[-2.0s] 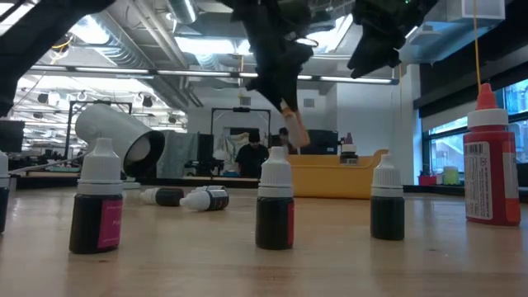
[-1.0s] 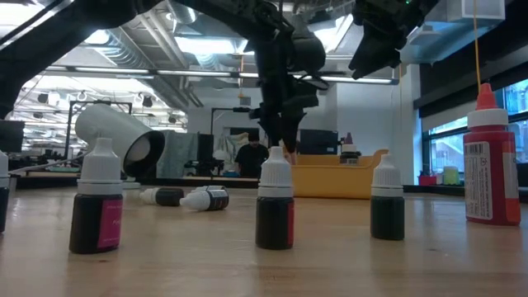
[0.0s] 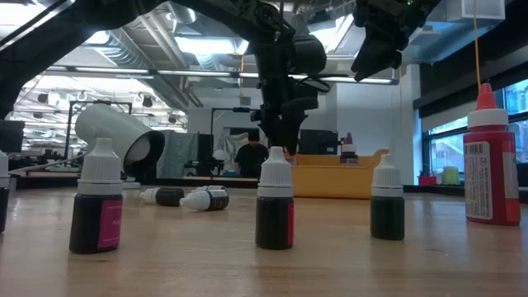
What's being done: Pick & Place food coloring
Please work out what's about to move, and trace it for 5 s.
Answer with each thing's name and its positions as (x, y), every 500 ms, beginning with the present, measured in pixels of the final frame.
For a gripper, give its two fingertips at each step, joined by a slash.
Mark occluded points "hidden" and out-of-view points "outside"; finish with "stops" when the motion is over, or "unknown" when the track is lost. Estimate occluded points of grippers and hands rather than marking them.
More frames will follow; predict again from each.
robot's left gripper: (282, 154)/(291, 155) (292, 116)/(302, 114) (328, 52)/(338, 40) (305, 15)/outside (293, 35)/(298, 17) (288, 40)/(292, 23) stops
robot's right gripper: (352, 72)/(355, 81) (356, 66)/(354, 76) (418, 29)/(393, 46) outside/(423, 22) (476, 65)/(434, 83) (498, 110)/(455, 122) (494, 102)/(450, 116) (517, 110)/(467, 122) (517, 109)/(466, 122) (518, 116)/(466, 126) (514, 134)/(471, 140)

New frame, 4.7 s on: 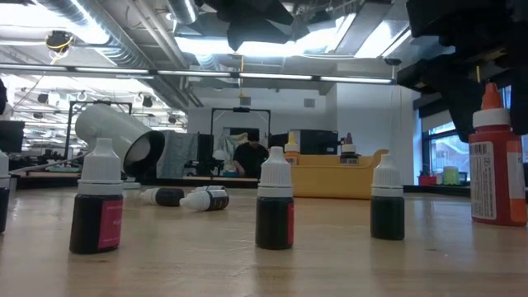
large red food coloring bottle: (497, 162) (491, 147) (464, 113) (363, 78) (361, 128) (362, 147) (363, 158) (364, 163) stops
robot's right gripper: (521, 135)/(468, 142) (505, 133)/(473, 138) (465, 87)/(443, 93) (364, 61)/(363, 65) (358, 112)/(358, 114) (361, 136)/(361, 136) (360, 151)/(361, 151) (361, 151)/(360, 151) (362, 152)/(361, 151) (358, 134)/(358, 135) (376, 28)/(369, 51)

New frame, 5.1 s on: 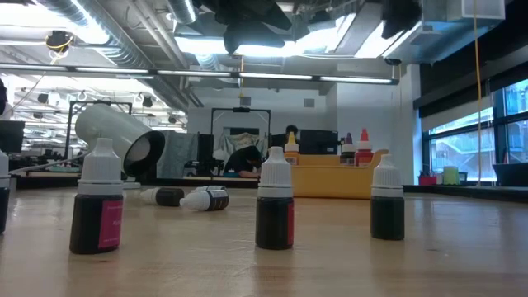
large blue food coloring bottle: hidden hidden hidden hidden hidden hidden (420, 49) (330, 71) (324, 126) (325, 161) (323, 161)
robot's left gripper: (284, 46)/(290, 29) (284, 47)/(289, 32) (284, 47)/(289, 32) (284, 47)/(289, 32) (282, 50)/(289, 37) (282, 50)/(288, 37) (280, 52)/(288, 36) outside outside outside outside
robot's right gripper: (398, 9)/(386, 39) outside outside outside outside outside (400, 27)/(402, 36) (338, 57)/(338, 62) (327, 110)/(326, 113) (327, 144)/(325, 144) (322, 147)/(321, 148)

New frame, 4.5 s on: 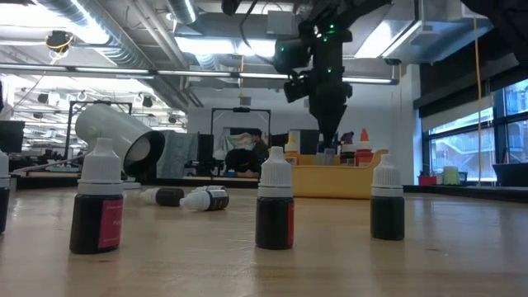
small white-capped dropper bottle: (210, 194) (210, 194) (210, 194) (210, 194) (210, 194) (210, 194) (210, 194) (210, 194) (210, 194) (210, 194) (219, 179)
robot's left gripper: outside outside outside outside outside outside outside (243, 70)/(246, 59) (222, 162)/(219, 163) (211, 198)/(205, 202) (210, 201)/(207, 203)
robot's right gripper: (327, 144)/(325, 144) (322, 147)/(321, 148) (321, 148)/(319, 147) (319, 90)/(319, 92) (333, 8)/(331, 19) (341, 47)/(336, 58) (338, 56)/(334, 67) stops

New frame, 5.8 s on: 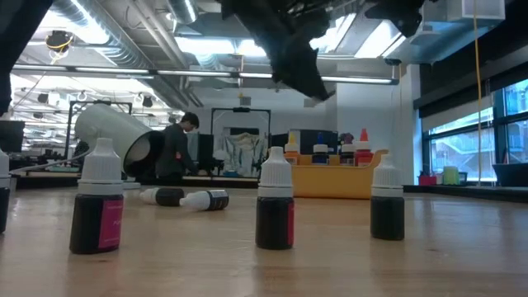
small white-capped dropper bottle: (318, 98) (320, 163) hidden hidden hidden hidden hidden hidden hidden hidden hidden
robot's left gripper: (324, 102)/(326, 101) (321, 163)/(324, 164) (318, 165)/(321, 167) (322, 142)/(326, 143) (329, 68)/(332, 64) (317, 76)/(319, 72) (317, 75)/(319, 71) (317, 76)/(319, 72) (317, 76)/(319, 72) (317, 76)/(319, 71) (305, 75)/(307, 70)
robot's right gripper: outside/(367, 16) (380, 5)/(376, 26) (385, 11)/(381, 31) (397, 14)/(389, 34) outside/(412, 2) outside/(521, 75) outside/(520, 141) outside outside outside (424, 81)/(418, 86)

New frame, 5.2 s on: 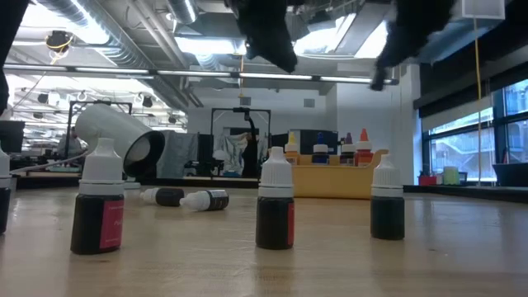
small dark dropper bottle: (380, 76) (337, 116) (323, 144) hidden hidden hidden hidden hidden hidden hidden hidden
robot's left gripper: (292, 71)/(294, 65) (278, 43)/(281, 36) (245, 63)/(249, 56) (242, 66)/(246, 59) (242, 67)/(246, 59) (207, 90)/(210, 80) (193, 87)/(195, 70) (186, 106)/(177, 94) (180, 169)/(166, 166) (168, 215)/(150, 219) (170, 214)/(158, 217)
robot's right gripper: (376, 71)/(375, 75) (329, 106)/(330, 109) (311, 154)/(313, 154) (312, 173)/(313, 173) (312, 173)/(314, 173) (312, 169)/(314, 169) (305, 109)/(307, 113) (304, 100)/(306, 105) (307, 103)/(309, 108) (308, 104)/(311, 109) (313, 107)/(315, 112)

